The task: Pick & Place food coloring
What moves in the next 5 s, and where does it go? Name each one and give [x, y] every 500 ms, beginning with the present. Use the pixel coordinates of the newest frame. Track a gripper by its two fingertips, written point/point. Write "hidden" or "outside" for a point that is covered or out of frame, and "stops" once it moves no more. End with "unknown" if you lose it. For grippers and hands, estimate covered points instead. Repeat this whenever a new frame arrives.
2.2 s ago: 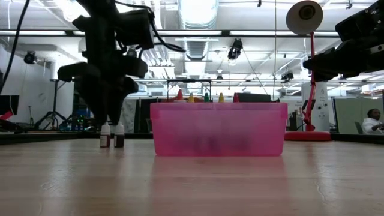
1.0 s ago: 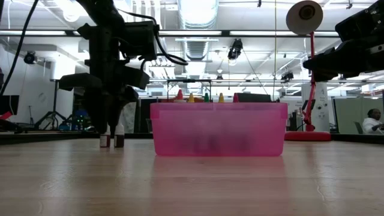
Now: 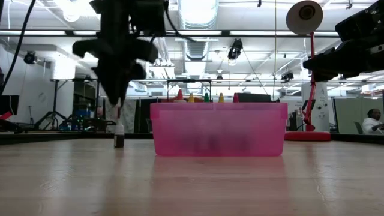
small red food coloring bottle: [116, 109] [153, 88] [174, 92] [179, 104] [180, 112] [181, 119] [181, 119] hidden hidden hidden hidden
robot's left gripper: [121, 106]/[119, 105] [160, 78]/[158, 77] [182, 90]/[179, 90] [183, 108]/[180, 108] [186, 111]/[182, 111] [185, 114]/[182, 115] [185, 118]/[182, 118] [184, 126]/[180, 126] [185, 127]/[182, 127] [188, 126]/[181, 127] [190, 125]/[181, 126]

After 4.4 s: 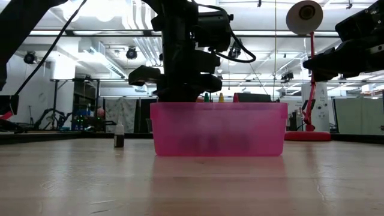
pink translucent plastic bin: [218, 129] [218, 129] [218, 129] [216, 129] [215, 129] [210, 129] [202, 129] stops
robot's left gripper: [187, 126]/[182, 127] [189, 126]/[180, 127] [190, 123]/[181, 124] [183, 124]/[174, 125] [183, 124]/[174, 124] [182, 124]/[174, 124] [172, 123]/[164, 123] [173, 122]/[164, 121] [183, 113]/[177, 112] [185, 94]/[181, 92] [180, 97]/[177, 96]

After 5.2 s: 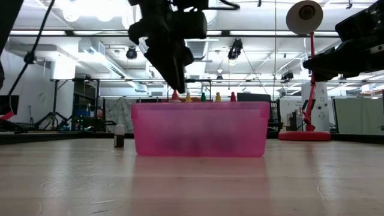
robot's left gripper: [184, 91]/[180, 90] [163, 95]/[160, 93] [143, 110]/[138, 109] [139, 111]/[135, 111] [128, 120]/[123, 121] [127, 125]/[122, 125] [129, 128]/[125, 129] [123, 132]/[118, 133] [126, 134]/[121, 134] [122, 140]/[118, 140] [127, 134]/[122, 133]

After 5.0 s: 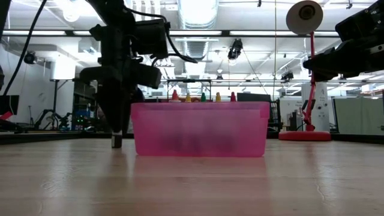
small dark food coloring bottle: [117, 136] [117, 136] [117, 136] [118, 136] [129, 115] [160, 84] [167, 84] [161, 85] [158, 103] [161, 109] [158, 129]
robot's left gripper: [127, 134]/[122, 133] [122, 134]/[117, 134] [123, 134]/[119, 134] [122, 134]/[121, 134] [131, 117]/[129, 117] [163, 81]/[162, 80] [170, 81]/[169, 79] [165, 81]/[164, 80] [163, 99]/[163, 97] [166, 107]/[166, 106] [166, 128]/[166, 128]

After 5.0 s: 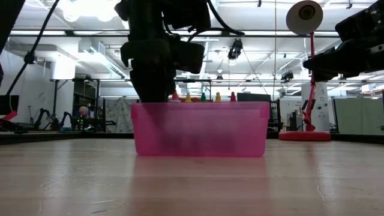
small dark food coloring bottle: [158, 129] [159, 135] [161, 137] [163, 139] stops
robot's left gripper: [166, 128]/[166, 128] [165, 132]/[164, 132] [165, 132]/[164, 132] [179, 106]/[178, 103] [188, 97]/[187, 94] [185, 73]/[185, 73] [171, 50]/[171, 50] [141, 42]/[141, 42] [142, 10]/[142, 10] outside outside

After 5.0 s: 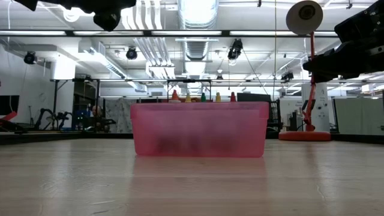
robot's left gripper: outside [98, 7]/[98, 7] [84, 28]/[84, 28] [83, 44]/[83, 44] [88, 49]/[88, 49] stops

